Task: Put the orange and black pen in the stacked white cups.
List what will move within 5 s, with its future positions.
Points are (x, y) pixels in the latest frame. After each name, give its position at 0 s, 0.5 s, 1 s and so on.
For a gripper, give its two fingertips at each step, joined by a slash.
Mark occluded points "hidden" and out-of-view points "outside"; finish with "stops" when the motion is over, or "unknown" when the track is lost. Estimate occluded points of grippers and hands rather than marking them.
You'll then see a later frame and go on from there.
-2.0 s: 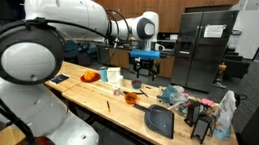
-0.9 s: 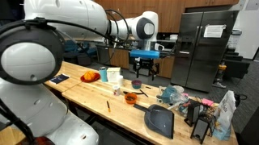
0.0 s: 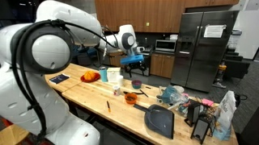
gripper: (143, 76)/(132, 78) (137, 80)/(127, 82) (134, 84)/(123, 86) (131, 90)/(120, 92) (127, 93)/(117, 96) (121, 96)/(112, 99) (120, 97)/(111, 100) (120, 96)/(111, 100) (115, 100)/(106, 103) (113, 102)/(104, 105) (112, 107)/(103, 109)

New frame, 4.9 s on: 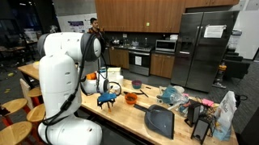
orange and black pen: (108, 106) (108, 106) (108, 107) (108, 107) (104, 110) (102, 111) (105, 107) (109, 102) (112, 96) (115, 90) (116, 89)
gripper: (112, 106)/(103, 109) (111, 109)/(105, 110) (110, 109)/(108, 110) (109, 109)/(108, 110) (105, 113)/(104, 113) (103, 115)/(101, 115) (107, 110)/(106, 110) (111, 104)/(110, 104) (116, 96)/(115, 97) (118, 87)/(117, 88) (118, 86)/(118, 87)

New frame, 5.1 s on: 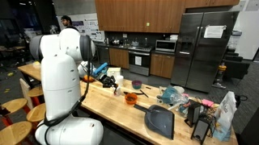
orange and black pen: (116, 89) (116, 89) (122, 73) (127, 65) (128, 62) (128, 63) (124, 65) (124, 67) (123, 70) (122, 71) (122, 72)
gripper: (118, 86)/(118, 87) (118, 86)/(118, 87) (124, 71)/(123, 72) (128, 62)/(128, 63) (130, 60)/(130, 61) (129, 60)/(129, 61) (126, 62)/(126, 63) (126, 64)/(126, 65) (125, 67)/(125, 67) (124, 68)/(124, 69) (123, 69)/(124, 70)

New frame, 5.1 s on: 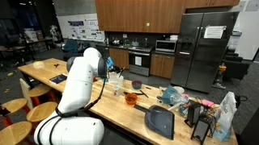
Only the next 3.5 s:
orange and black pen: (122, 72) (121, 78) stops
gripper: (123, 69)/(124, 70) (124, 69)/(124, 70) (123, 68)/(125, 71) (119, 58)/(121, 62) (122, 54)/(123, 59) (116, 52)/(115, 58) (112, 55)/(108, 62) (123, 77)/(116, 83)

